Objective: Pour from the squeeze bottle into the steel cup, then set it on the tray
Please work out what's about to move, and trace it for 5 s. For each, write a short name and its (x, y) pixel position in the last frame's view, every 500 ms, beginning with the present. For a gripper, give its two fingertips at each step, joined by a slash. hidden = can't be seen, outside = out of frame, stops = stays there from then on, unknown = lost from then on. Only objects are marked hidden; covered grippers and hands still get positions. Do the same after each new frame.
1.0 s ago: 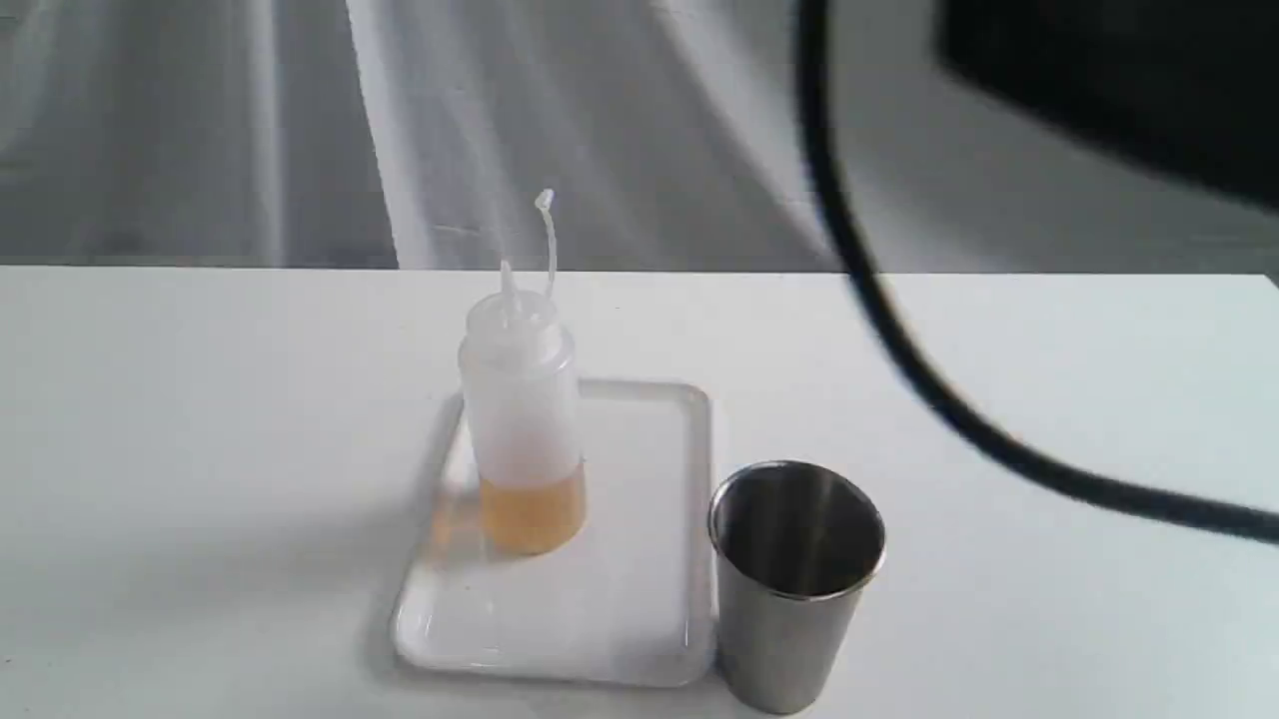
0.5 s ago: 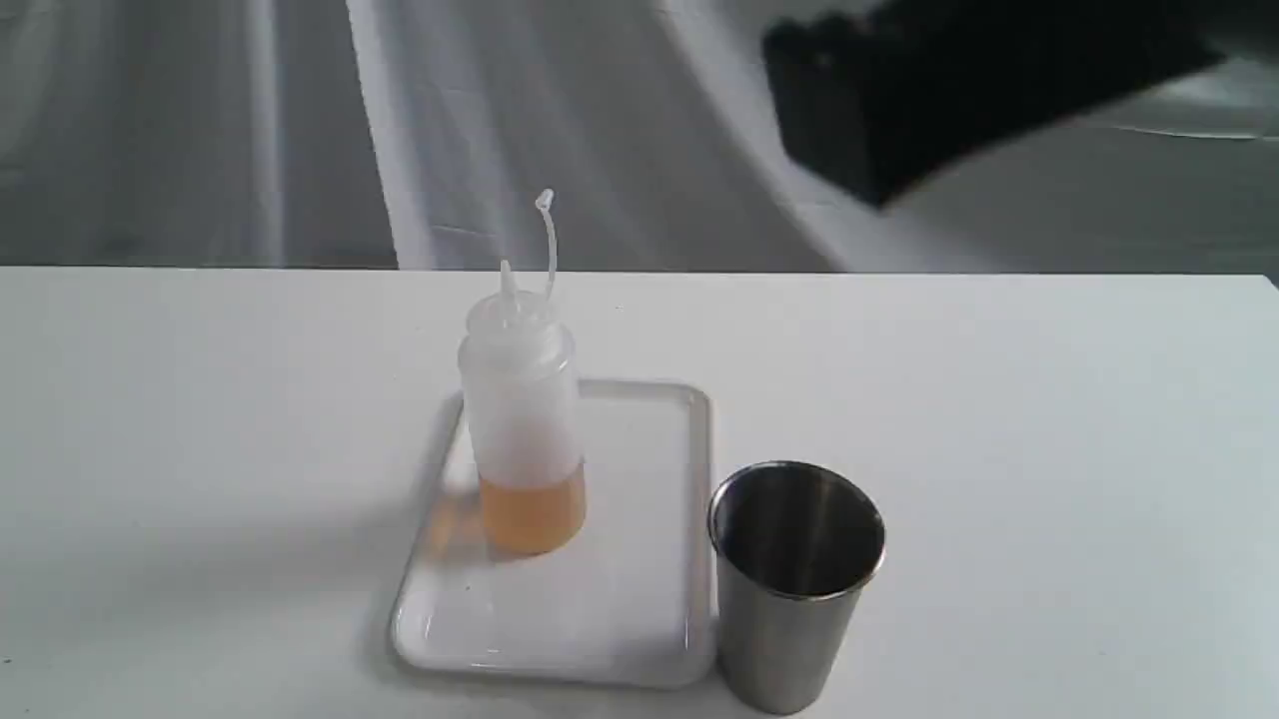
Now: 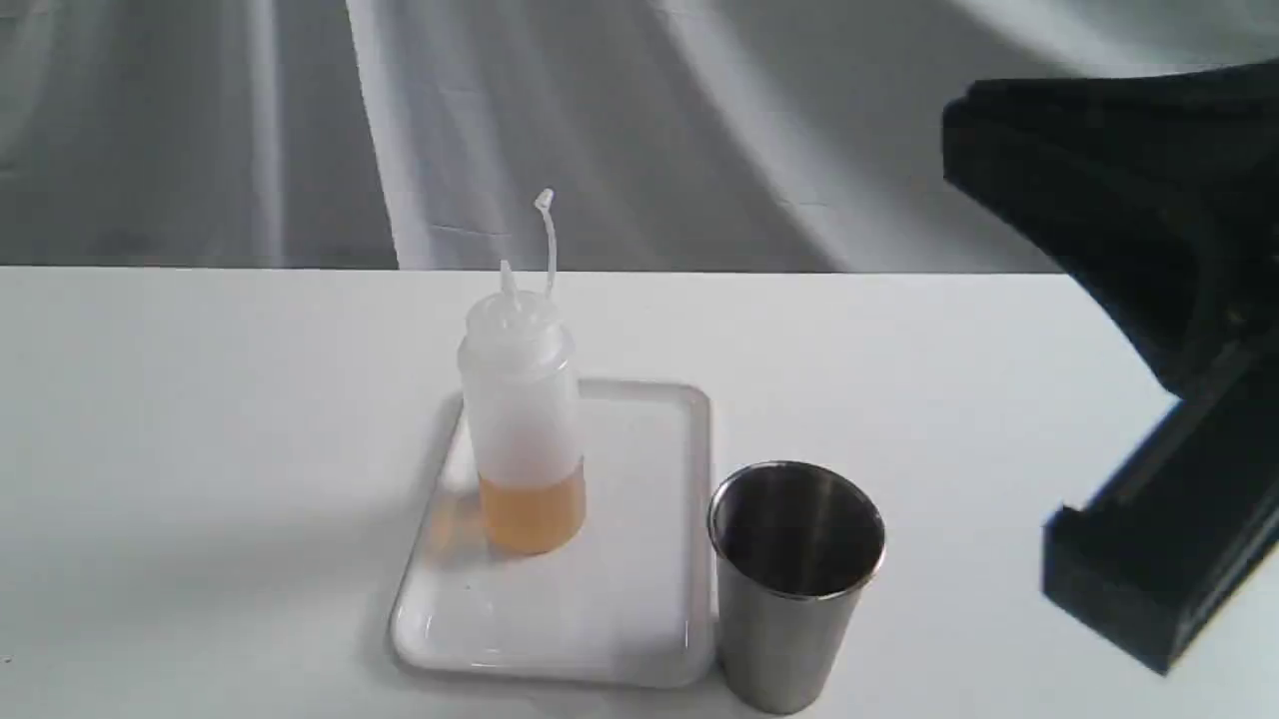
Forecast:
robot's right gripper: (968, 137)/(968, 137) (1032, 412)/(1032, 412) (1109, 637)/(1109, 637) outside outside outside outside outside outside outside outside

